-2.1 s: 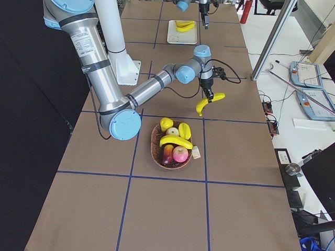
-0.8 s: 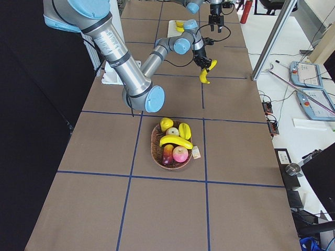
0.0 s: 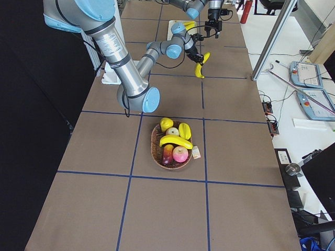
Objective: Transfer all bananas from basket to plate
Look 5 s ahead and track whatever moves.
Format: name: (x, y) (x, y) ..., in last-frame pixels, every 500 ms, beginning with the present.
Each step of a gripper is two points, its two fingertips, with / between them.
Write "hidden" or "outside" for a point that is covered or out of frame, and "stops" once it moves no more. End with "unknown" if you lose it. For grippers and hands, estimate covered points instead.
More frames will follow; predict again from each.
robot's left gripper: (208, 38)/(216, 38) (206, 43)/(213, 44) (205, 47)/(211, 49) (202, 50)/(207, 53) (201, 53)/(205, 54) stops
robot's right gripper: (199, 64)/(202, 65) (199, 63)/(202, 64) (198, 63)/(201, 63) (197, 63)/(200, 63) (197, 62)/(201, 63) (197, 62)/(200, 62) (197, 62)/(200, 62) (196, 62)/(200, 62) (196, 62)/(199, 62) (195, 61)/(200, 61) (192, 56)/(202, 57)

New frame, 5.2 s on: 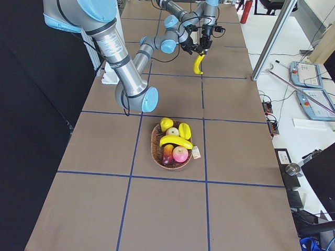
curved yellow banana: (198, 62) (203, 48) (204, 37) (198, 33) (191, 29) (186, 27) (186, 30) (185, 32) stops
robot's left gripper: (202, 53)/(204, 54) (208, 42)/(210, 43) (210, 24)/(212, 24) (203, 21)/(205, 21) (195, 21)/(196, 21) (188, 21)/(188, 21) (187, 21)/(187, 22) (194, 17)/(193, 20) (202, 9)/(202, 14) (200, 16)/(201, 22) (199, 19)/(200, 24)
robot's right gripper: (192, 54)/(202, 55) (194, 54)/(205, 56) (203, 65)/(214, 69) (208, 72)/(218, 77) (209, 73)/(219, 79) (209, 74)/(219, 80) (209, 74)/(218, 80) (208, 75)/(218, 81) (207, 78)/(215, 85) (199, 96)/(206, 106) (191, 120)/(194, 130)

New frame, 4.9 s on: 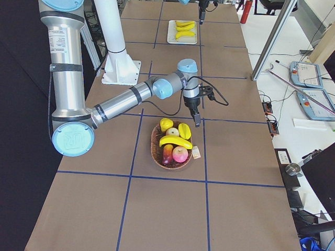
straighter yellow banana: (176, 141) (176, 141) (176, 141) (176, 141) (175, 141) (176, 140) (178, 137) (180, 133) (189, 115) (198, 97) (202, 83)
robot's left gripper: (199, 19)/(200, 24) (199, 19)/(200, 24) (199, 18)/(200, 23) (199, 19)/(200, 24) (199, 20)/(199, 25) (198, 21)/(199, 26) (198, 21)/(198, 26) (198, 22)/(198, 27) (199, 23)/(200, 27) (202, 26)/(204, 30) (205, 32)/(208, 33)
robot's right gripper: (193, 116)/(197, 127) (187, 125)/(187, 135) (181, 131)/(182, 139) (179, 135)/(180, 142) (178, 138)/(179, 144) (177, 141)/(179, 146) (178, 140)/(179, 144) (183, 133)/(186, 136) (195, 113)/(200, 116) (202, 93)/(205, 97) (205, 82)/(207, 87)

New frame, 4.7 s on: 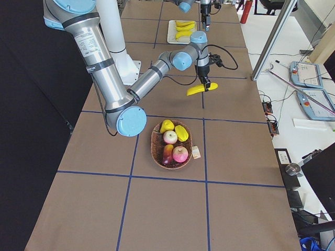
straighter yellow banana: (202, 88) (202, 78) (202, 66) (201, 58) (200, 52) stops
robot's left gripper: (203, 29)/(206, 31) (206, 34)/(210, 34) (206, 39)/(211, 39) (205, 43)/(211, 43) (203, 47)/(208, 46) (204, 49)/(208, 49) (204, 51)/(207, 51) stops
robot's right gripper: (204, 87)/(206, 91) (203, 77)/(204, 82) (202, 64)/(202, 69) (201, 54)/(202, 59) (200, 49)/(201, 55) (199, 48)/(200, 54) (199, 48)/(200, 54) (199, 48)/(200, 54) (199, 45)/(201, 56) (202, 47)/(204, 59) (204, 48)/(206, 61)

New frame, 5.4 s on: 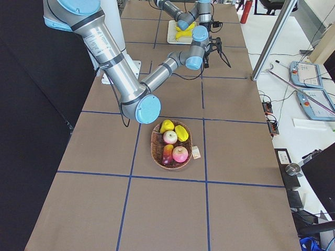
straighter yellow banana: (199, 50) (198, 42) (196, 35) (190, 34) (186, 36) stops
robot's left gripper: (205, 51)/(207, 52) (204, 42)/(207, 42) (202, 33)/(205, 34) (195, 31)/(197, 33) (191, 34)/(193, 36) (190, 34)/(192, 37) (195, 24)/(197, 30) (200, 7)/(199, 13) outside outside outside
robot's right gripper: (205, 53)/(207, 65) (210, 68)/(211, 80) (213, 82)/(216, 93) (213, 86)/(216, 97) (212, 87)/(215, 97) (211, 86)/(214, 97) (212, 88)/(215, 99) (219, 101)/(224, 112) (219, 119)/(226, 133) (202, 148)/(208, 165) (193, 155)/(198, 173)

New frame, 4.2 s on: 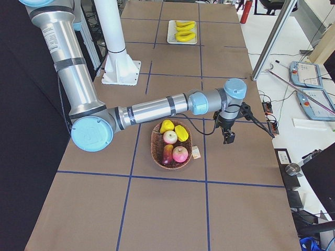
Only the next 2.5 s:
robot's right gripper: (216, 129)/(224, 144) (196, 154)/(201, 171) (193, 154)/(198, 172) (195, 154)/(199, 172) (198, 154)/(202, 172) (198, 155)/(202, 172)

